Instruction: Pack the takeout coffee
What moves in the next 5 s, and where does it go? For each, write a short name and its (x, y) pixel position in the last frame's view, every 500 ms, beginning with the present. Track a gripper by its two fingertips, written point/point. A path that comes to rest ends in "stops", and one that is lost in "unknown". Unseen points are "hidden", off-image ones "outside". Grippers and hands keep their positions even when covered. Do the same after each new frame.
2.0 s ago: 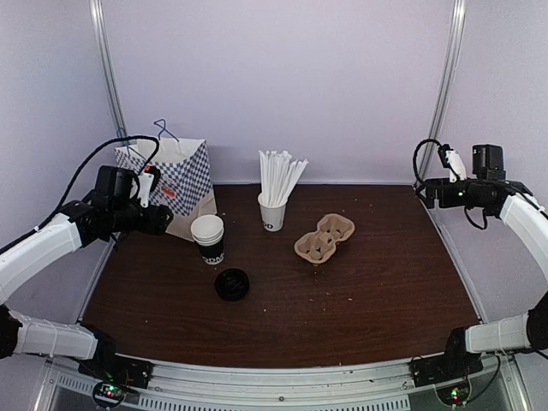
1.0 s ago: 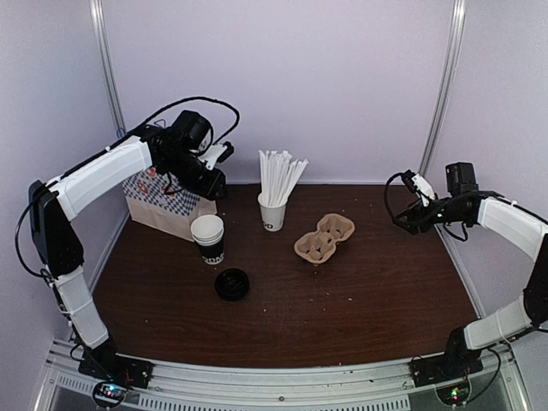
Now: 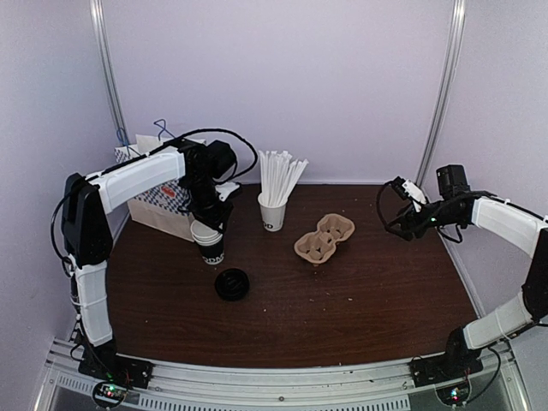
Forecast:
black paper cup: (209, 237) (209, 237) (209, 237) (210, 235) (220, 227) (244, 235) (259, 226) (259, 227) (253, 230) (248, 234) (246, 221)
black paper cup: (210, 242) (210, 242) (210, 242) (211, 241) (222, 233) (248, 239) (265, 229) (265, 229) (259, 234) (255, 239) (269, 244)
robot's left gripper: (216, 229)/(223, 232) (216, 228)/(220, 231) (216, 232)/(219, 234) (218, 234)/(219, 235) (225, 215)/(226, 216) (247, 225)/(248, 225) (258, 215)/(258, 215) (260, 216)/(260, 216) (256, 223)/(257, 223) (254, 225)/(254, 225) (250, 217)/(250, 217)
robot's right gripper: (386, 228)/(396, 216) (385, 229)/(395, 217) (385, 229)/(396, 217) (385, 230)/(395, 218) (371, 220)/(381, 213) (308, 214)/(322, 218) (273, 214)/(288, 221) (263, 215)/(278, 222) (262, 222)/(280, 228) (260, 224)/(279, 229) (271, 227)/(290, 231)

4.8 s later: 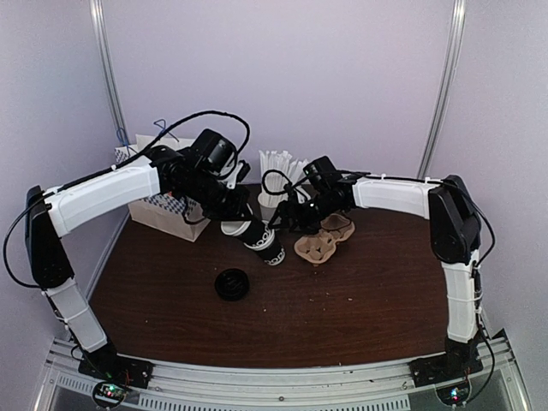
black paper cup: (247, 229) (246, 207) (262, 227) (278, 264) (291, 296) (293, 297) stops
black paper cup: (265, 245) (279, 241) (277, 244) hidden hidden hidden hidden (274, 244) (274, 244) (271, 241) (221, 240)
robot's left gripper: (250, 218)/(250, 218) (247, 197)/(248, 197) (261, 217)/(261, 217) (292, 288)/(292, 288) (298, 300)/(298, 301) (301, 296)/(304, 307) (272, 209)/(283, 220) (283, 230)/(293, 239) (288, 238)/(292, 242) (288, 238)/(288, 238) (238, 216)/(238, 217)
robot's right gripper: (270, 228)/(290, 233) (274, 213)/(294, 216) (334, 178)/(352, 179) (409, 209)/(429, 206) (413, 209)/(432, 206) (411, 211)/(430, 208) (410, 212)/(429, 209) (408, 214)/(427, 212) stops

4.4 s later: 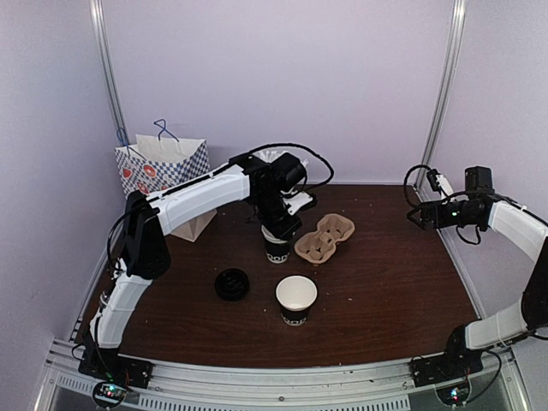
black paper cup: (277, 241) (227, 240) (177, 240) (137, 241) (140, 247) stops
robot's left gripper: (288, 238)/(288, 239) (243, 217)/(244, 218) (160, 224)/(160, 224) (147, 232)/(147, 232) (150, 234)/(150, 234) (145, 219)/(155, 222) (223, 236)/(234, 245) (233, 264)/(243, 271) (239, 280)/(251, 287) (240, 289)/(249, 294) (246, 287)/(249, 289)

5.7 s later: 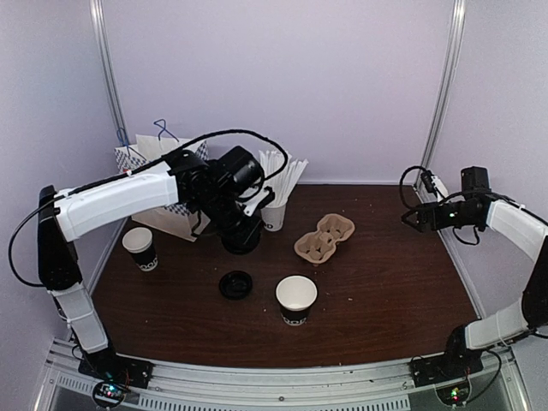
black plastic lid: (241, 239) (274, 195) (286, 177) (288, 176) (287, 176) (288, 184) (298, 228) (303, 274) (299, 287) (295, 292) (296, 293)
robot's left gripper: (254, 245)/(255, 245) (283, 201)/(284, 201) (295, 185)/(296, 186) (292, 175)/(292, 175) (293, 176)/(293, 177) (286, 180)/(291, 185) (218, 183)/(232, 190) (210, 208)/(225, 213) (211, 215)/(226, 219) (211, 220)/(226, 223) (210, 223)/(225, 227)
robot's right gripper: (402, 218)/(418, 215) (352, 181)/(358, 182) (307, 163)/(304, 180) (299, 160)/(291, 180) (294, 163)/(285, 182) (292, 175)/(286, 189) (300, 222)/(304, 216) (305, 290)/(307, 269) (299, 295)/(301, 271) (295, 301)/(296, 276) (296, 306)/(296, 278)

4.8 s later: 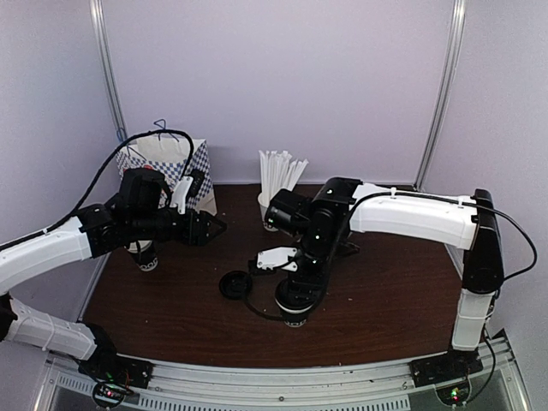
robot's left gripper: (210, 223)/(225, 226) (210, 223)/(225, 226) (221, 235)/(234, 237) (256, 270)/(268, 268) (270, 279)/(280, 275) (276, 284)/(284, 281) (278, 288)/(285, 285) (283, 287)/(291, 284) (286, 284)/(295, 281) (280, 283)/(291, 282) (281, 291)/(290, 291)
robot's right gripper: (295, 305)/(295, 279) (296, 308)/(296, 277) (293, 303)/(294, 270) (331, 255)/(340, 236) (329, 284)/(335, 284) (317, 282)/(321, 285) (315, 290)/(319, 293) (315, 290)/(319, 294) (316, 290)/(320, 294) (321, 293)/(325, 295) (318, 293)/(321, 295)

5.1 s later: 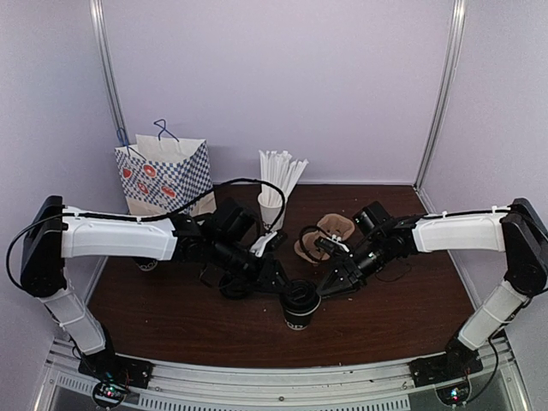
robot's left gripper: (283, 291)/(292, 290) (285, 288)/(294, 288) (288, 287)/(297, 286) (289, 287)/(298, 286) (288, 290)/(296, 289) (288, 292)/(295, 291) (291, 290)/(298, 290) (296, 286)/(303, 287) (299, 293)/(307, 294) stops
robot's right gripper: (317, 293)/(320, 296) (318, 296)/(320, 298) (319, 297)/(321, 299) (319, 300)/(321, 301) (320, 300)/(322, 302) (319, 302)/(322, 301) (322, 300)/(323, 298) (326, 277)/(327, 272) (307, 319)/(306, 315) (315, 320)/(313, 314) (316, 321)/(314, 314)

